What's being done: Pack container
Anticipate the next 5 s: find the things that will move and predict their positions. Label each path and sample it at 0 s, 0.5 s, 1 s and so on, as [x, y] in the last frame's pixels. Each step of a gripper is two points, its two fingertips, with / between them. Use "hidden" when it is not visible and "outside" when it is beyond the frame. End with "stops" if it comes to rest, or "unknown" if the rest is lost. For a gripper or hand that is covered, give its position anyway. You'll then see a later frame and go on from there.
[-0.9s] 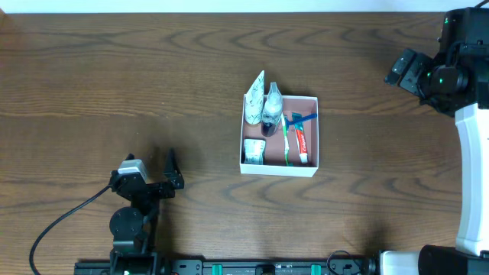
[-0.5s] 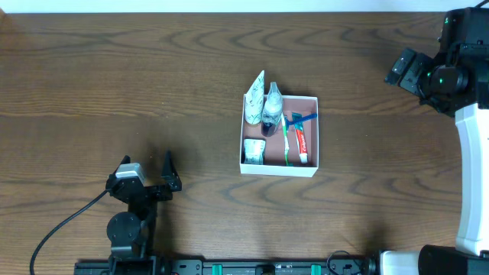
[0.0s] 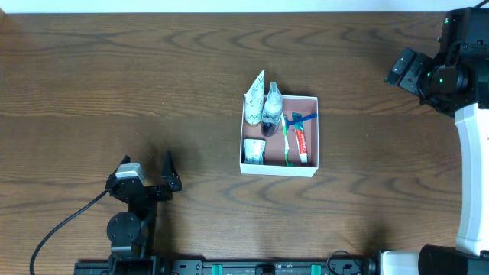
robot's left gripper: [129, 156]/[169, 155] [133, 173]/[172, 170] [134, 174]/[173, 172] [134, 174]/[173, 172] [122, 166]/[164, 162] [107, 151]/[154, 148] [117, 155]/[161, 152] [121, 157]/[163, 154] stops
robot's right gripper: [397, 73]/[438, 96] [397, 73]/[438, 96] [397, 73]/[438, 96] [397, 73]/[438, 96] [397, 73]/[438, 96] [397, 73]/[438, 96] [397, 73]/[438, 96] [397, 73]/[438, 96] [397, 73]/[438, 96] [395, 73]/[437, 96] [408, 75]/[445, 98]

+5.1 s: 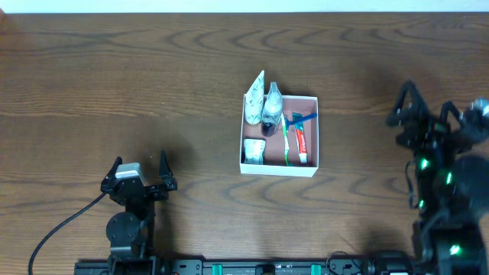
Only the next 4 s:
robot's right gripper: [410, 83]/[445, 103] [366, 142]/[405, 144] [353, 154]/[390, 154] [355, 155]/[395, 152] stops

